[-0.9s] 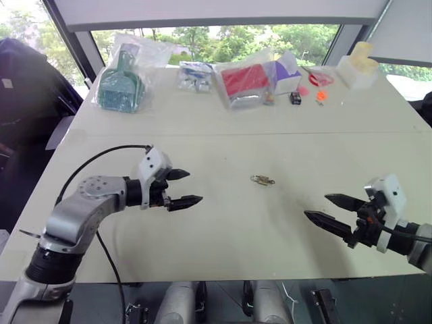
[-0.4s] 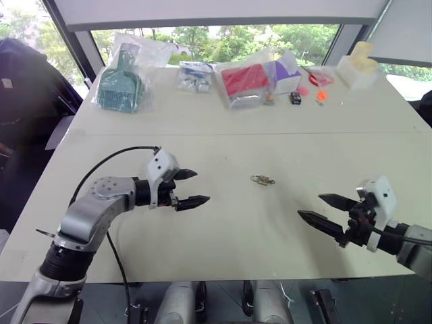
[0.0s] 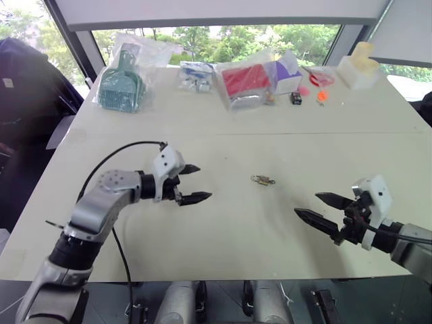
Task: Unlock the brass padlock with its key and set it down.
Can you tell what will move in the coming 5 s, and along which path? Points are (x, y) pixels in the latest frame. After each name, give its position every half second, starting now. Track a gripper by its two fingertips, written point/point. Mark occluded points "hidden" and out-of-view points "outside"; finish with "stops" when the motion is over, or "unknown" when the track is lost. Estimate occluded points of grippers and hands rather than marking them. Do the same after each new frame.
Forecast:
brass padlock: (261, 180) (266, 181) (266, 181) (261, 165) (256, 150) (260, 141) (263, 143) (267, 140) (271, 140) (274, 139) (273, 142)
small silver key: (271, 182) (276, 183) (276, 183) (272, 165) (268, 147) (273, 137) (277, 140) (282, 138) (286, 137) (291, 136) (290, 139)
left gripper: (201, 169)/(213, 194) (250, 159)/(253, 185) (262, 169)/(265, 198) (259, 156)/(262, 178) (257, 143)/(259, 157) (262, 134)/(264, 147) (265, 136)/(267, 149) (269, 133)/(271, 147) (273, 132)/(275, 146) (278, 131)/(279, 145) (271, 130)/(274, 151)
right gripper: (315, 194)/(294, 209) (292, 186)/(271, 199) (299, 189)/(275, 198) (291, 167)/(278, 176) (282, 146)/(280, 154) (274, 134)/(275, 141) (274, 134)/(275, 141) (276, 133)/(278, 139) (278, 135)/(280, 141) (280, 137)/(282, 142) (278, 140)/(281, 145)

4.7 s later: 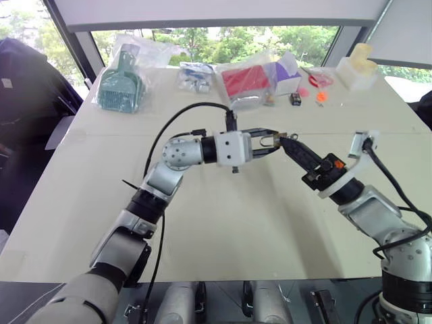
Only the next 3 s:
brass padlock: (274, 140) (273, 143) (272, 146) (270, 146) (266, 147) (265, 148) (251, 175)
small silver key: (292, 137) (289, 141) (287, 143) (285, 143) (280, 145) (279, 147) (261, 173)
left gripper: (279, 132)/(280, 147) (265, 129)/(271, 154) (255, 126)/(264, 157) (257, 119)/(267, 149) (257, 117)/(265, 148) (242, 126)/(253, 153) (231, 167)/(238, 194)
right gripper: (279, 138)/(282, 143) (278, 141)/(280, 146) (276, 143)/(278, 148) (274, 142)/(276, 148) (270, 145)/(272, 151) (269, 146)/(271, 152) (254, 173)/(256, 178)

